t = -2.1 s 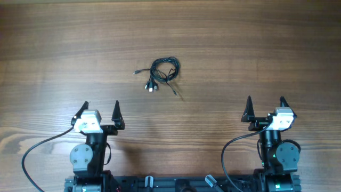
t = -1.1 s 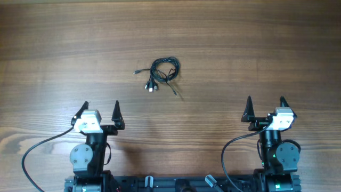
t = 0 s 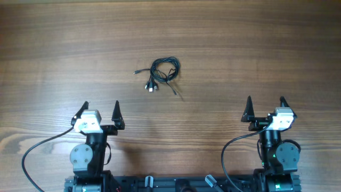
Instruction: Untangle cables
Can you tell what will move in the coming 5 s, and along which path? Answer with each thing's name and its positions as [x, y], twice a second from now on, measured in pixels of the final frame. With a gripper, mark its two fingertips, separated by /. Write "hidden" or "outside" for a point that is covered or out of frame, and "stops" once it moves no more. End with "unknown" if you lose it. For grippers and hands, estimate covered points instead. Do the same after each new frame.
robot's left gripper: [88, 102]/[116, 102] [88, 102]/[116, 101] [87, 101]/[116, 101] [88, 102]/[117, 102] [95, 83]/[122, 79] [113, 87]/[135, 79] [112, 89]/[133, 78] [114, 94]/[134, 81] [118, 91]/[140, 80] [121, 91]/[144, 81] [120, 87]/[144, 77]

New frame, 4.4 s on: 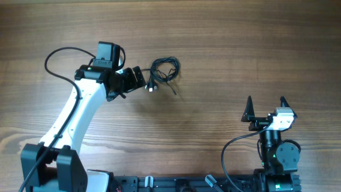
black coiled cable bundle: [162, 74] [162, 74] [162, 74] [162, 74] [162, 74] [162, 74] [162, 74] [157, 81] [150, 91] stops
robot's left gripper: [121, 91]/[143, 81] [121, 87]/[144, 77] [120, 87]/[144, 78] [119, 84]/[141, 74] [123, 88]/[141, 81] [132, 83]/[139, 80] [152, 71]/[162, 68] [151, 81]/[152, 81] [127, 78]/[142, 79] [139, 73]/[155, 70] [154, 87]/[155, 87]

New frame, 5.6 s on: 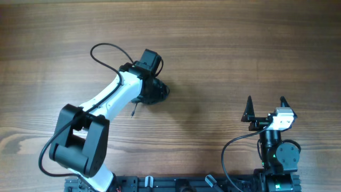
black coiled cable bundle: [151, 93] [151, 93] [151, 96] [152, 105] [152, 107] [152, 107] [154, 112] [156, 115] [158, 117] stops
robot's left gripper: [142, 97]/[159, 95] [145, 82]/[169, 79] [152, 97]/[162, 95] [154, 116]/[162, 115] [152, 85]/[176, 83] [145, 90]/[169, 87] [154, 101]/[167, 100] [162, 107]/[174, 106] [133, 87]/[155, 80] [128, 87]/[151, 79] [128, 91]/[150, 84]

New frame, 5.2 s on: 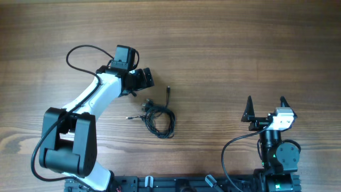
robot's left gripper: [129, 88]/[151, 81] [137, 85]/[153, 81] [143, 86]/[165, 82] [142, 87]/[165, 83] [142, 87]/[165, 83] [143, 85]/[164, 81] [150, 83]/[156, 82] [142, 94]/[149, 93] [155, 104]/[165, 103] [157, 110]/[168, 107] [152, 102]/[165, 96]
robot's right gripper: [250, 97]/[280, 97] [250, 97]/[280, 97] [250, 97]/[280, 97] [250, 97]/[280, 97] [250, 97]/[280, 97] [250, 97]/[280, 97] [250, 97]/[280, 97] [237, 100]/[262, 95] [221, 87]/[236, 90] [203, 108]/[209, 110] [191, 108]/[199, 109]

